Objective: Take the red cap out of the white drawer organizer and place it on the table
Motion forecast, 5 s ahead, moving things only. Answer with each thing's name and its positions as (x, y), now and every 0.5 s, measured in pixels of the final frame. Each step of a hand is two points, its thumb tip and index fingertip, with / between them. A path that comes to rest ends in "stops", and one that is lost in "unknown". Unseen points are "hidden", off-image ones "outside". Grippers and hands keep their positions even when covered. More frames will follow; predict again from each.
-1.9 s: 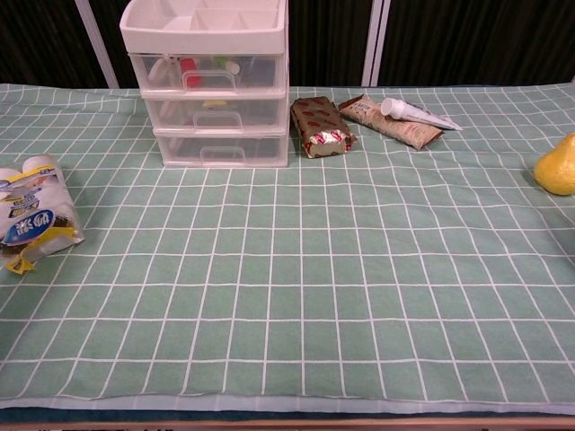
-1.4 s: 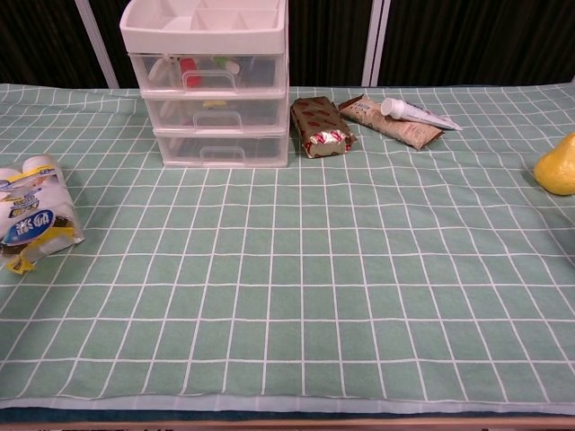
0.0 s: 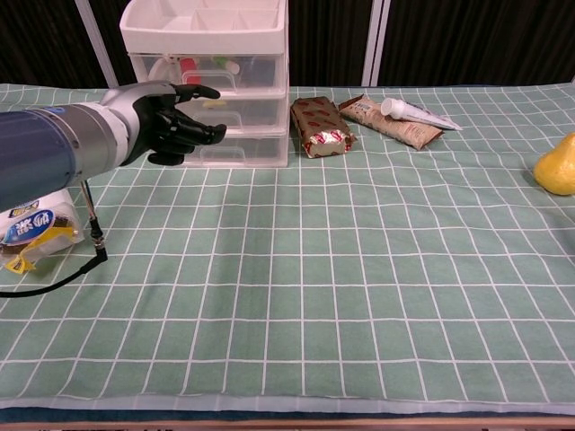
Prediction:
green and white glue stick: (226, 64) (226, 64) (226, 64) (226, 64) (229, 63) (227, 66) (227, 68) (236, 62) stops
silver and black robot hand: (224, 128)/(219, 95) (231, 114)/(222, 85) (232, 110)/(222, 83) (242, 111)/(232, 87) (247, 111)/(238, 88) (247, 115)/(241, 94) (244, 119)/(243, 100) (239, 118)/(242, 101) (232, 109)/(240, 87) (192, 69)/(207, 45) (172, 72)/(188, 50)

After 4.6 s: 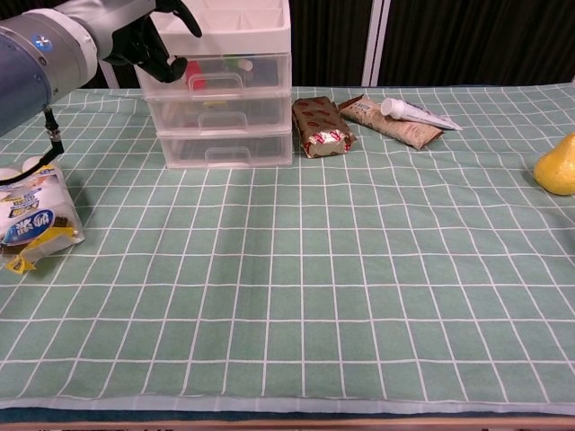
red cap: (194, 75) (193, 75) (192, 76) (188, 82) (188, 89) (182, 102) (176, 114) (174, 118) stops
clear plastic drawer: (216, 68) (215, 68) (213, 70) (211, 75) (213, 81) (208, 92) (205, 100) stops
green and white glue stick: (237, 62) (236, 62) (236, 63) (226, 70) (226, 75) (223, 83) (194, 101) (175, 111) stops
miniature soccer ball: hidden (162, 74) (161, 75) hidden hidden (138, 119) (143, 122) (148, 124) (146, 125) (141, 126) (140, 127)
silver and black robot hand: (183, 61)/(199, 36) (170, 75)/(185, 53) (162, 82)/(177, 61) (159, 79)/(169, 73) (161, 84)/(170, 84) (149, 93)/(159, 93) (144, 99)/(155, 95) (154, 85)/(165, 62) (163, 72)/(181, 41) (156, 71)/(191, 46) (140, 84)/(183, 67)

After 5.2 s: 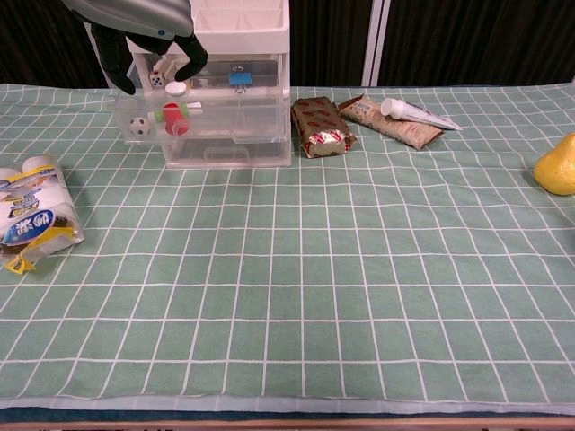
red cap: (174, 119) (174, 119) (175, 119) (172, 120) (178, 106) (194, 67) (187, 103) (177, 228) (181, 265) (186, 269) (186, 269)
green and white glue stick: (174, 112) (174, 113) (174, 114) (174, 120) (173, 125) (173, 126) (173, 126) hidden (173, 126) (173, 126) hidden
silver and black robot hand: (133, 92)/(177, 78) (145, 106)/(186, 92) (153, 116)/(188, 103) (155, 116)/(179, 107) (166, 98)/(185, 94) (179, 63)/(199, 52) (170, 97)/(192, 85) (163, 221)/(184, 215) (168, 259)/(187, 252) (154, 255)/(219, 236) (126, 166)/(171, 132)

